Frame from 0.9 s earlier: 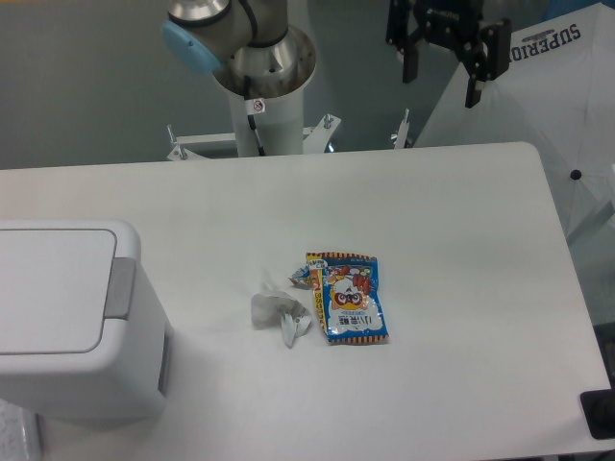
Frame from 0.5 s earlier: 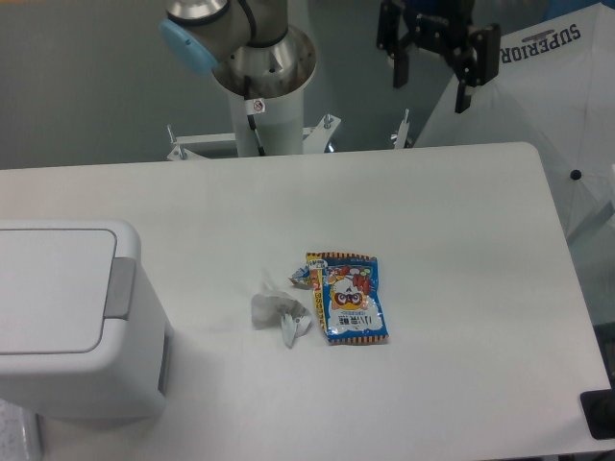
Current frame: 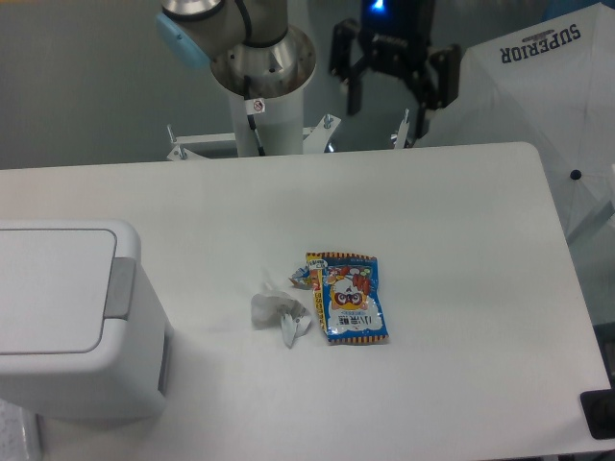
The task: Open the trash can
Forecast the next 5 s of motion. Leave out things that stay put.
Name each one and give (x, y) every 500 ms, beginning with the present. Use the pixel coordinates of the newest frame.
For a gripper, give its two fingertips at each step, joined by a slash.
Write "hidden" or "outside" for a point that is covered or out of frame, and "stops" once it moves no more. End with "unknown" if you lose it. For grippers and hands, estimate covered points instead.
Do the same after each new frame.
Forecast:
gripper: (422, 128)/(360, 107) (345, 196)/(269, 186) (272, 244)/(192, 240) (229, 273)/(148, 268) (207, 281)/(128, 274) (205, 285)/(126, 279) (203, 289)/(125, 282) (199, 292)/(122, 285) stops

